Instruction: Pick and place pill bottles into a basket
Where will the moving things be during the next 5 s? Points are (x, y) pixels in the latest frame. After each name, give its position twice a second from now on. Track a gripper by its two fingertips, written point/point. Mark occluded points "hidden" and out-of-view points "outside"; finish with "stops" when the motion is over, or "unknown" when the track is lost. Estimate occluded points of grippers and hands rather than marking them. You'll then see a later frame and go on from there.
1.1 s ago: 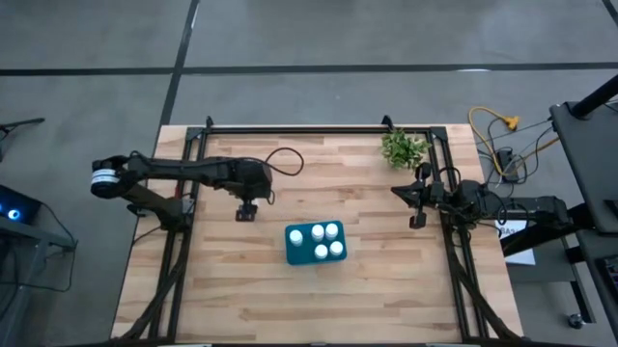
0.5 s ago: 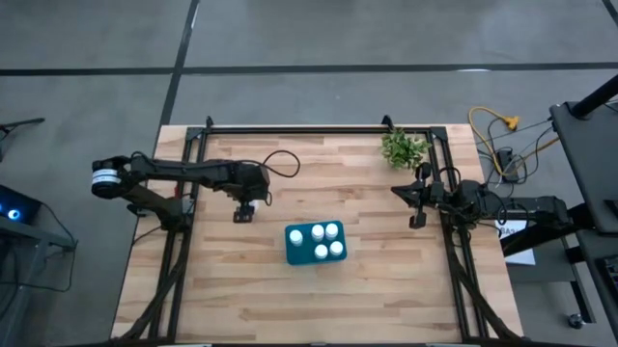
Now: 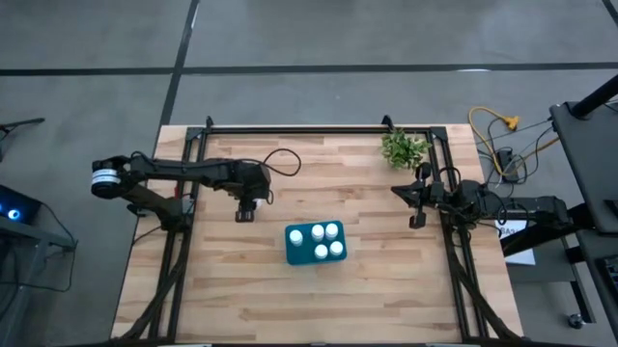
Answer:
white pill bottle: (255, 200) (266, 208) (279, 225) (293, 242) hidden hidden hidden (303, 255) stops
robot's left gripper: (262, 194)/(261, 202) (274, 201)/(273, 209) (284, 219)/(281, 228) (298, 240)/(293, 249) (303, 247)/(299, 255) (305, 249)/(300, 258) (306, 248)/(300, 260) (308, 247)/(301, 261) (304, 235)/(297, 251) (288, 211)/(284, 227) (263, 191)/(263, 209)

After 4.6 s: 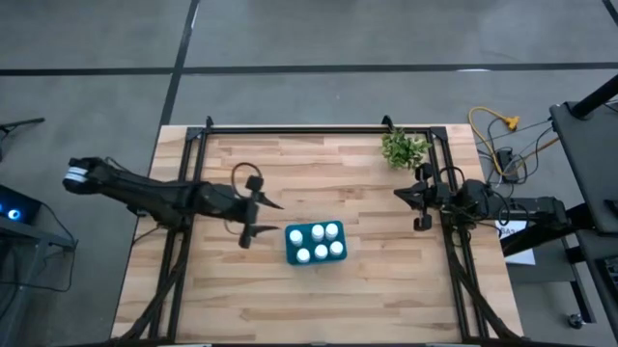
robot's left gripper: (283, 208)/(280, 225) (259, 188)/(259, 205) (238, 186)/(240, 203) (233, 187)/(233, 203) (238, 203)/(238, 203) (242, 206)/(242, 206) (243, 205)/(243, 205) (245, 206)/(245, 206) stops

